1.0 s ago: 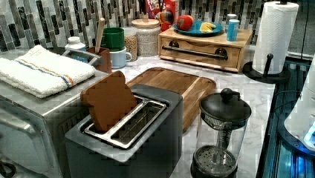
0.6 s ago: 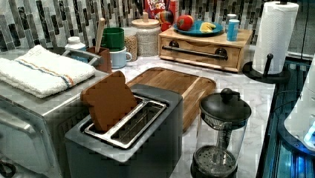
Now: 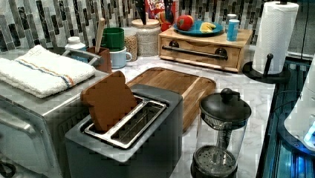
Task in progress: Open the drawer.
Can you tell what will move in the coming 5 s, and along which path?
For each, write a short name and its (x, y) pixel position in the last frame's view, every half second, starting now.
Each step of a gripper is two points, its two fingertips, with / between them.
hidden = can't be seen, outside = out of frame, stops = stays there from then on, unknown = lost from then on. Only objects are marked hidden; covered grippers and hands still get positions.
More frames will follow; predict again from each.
black robot gripper: (145, 25)/(168, 19) (158, 34)/(173, 27) (170, 34)/(182, 27) (177, 32)/(189, 24) (178, 32)/(190, 26) (178, 42)/(190, 36) (180, 58)/(190, 51) (180, 57)/(189, 51) (182, 52)/(191, 45) (179, 52)/(190, 46) (179, 59)/(189, 52)

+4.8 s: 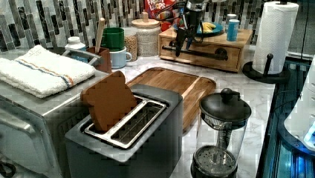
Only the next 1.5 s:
black robot gripper: (177, 57)/(187, 50) (183, 61)/(193, 54) (184, 63)/(195, 55) (174, 62)/(188, 56)

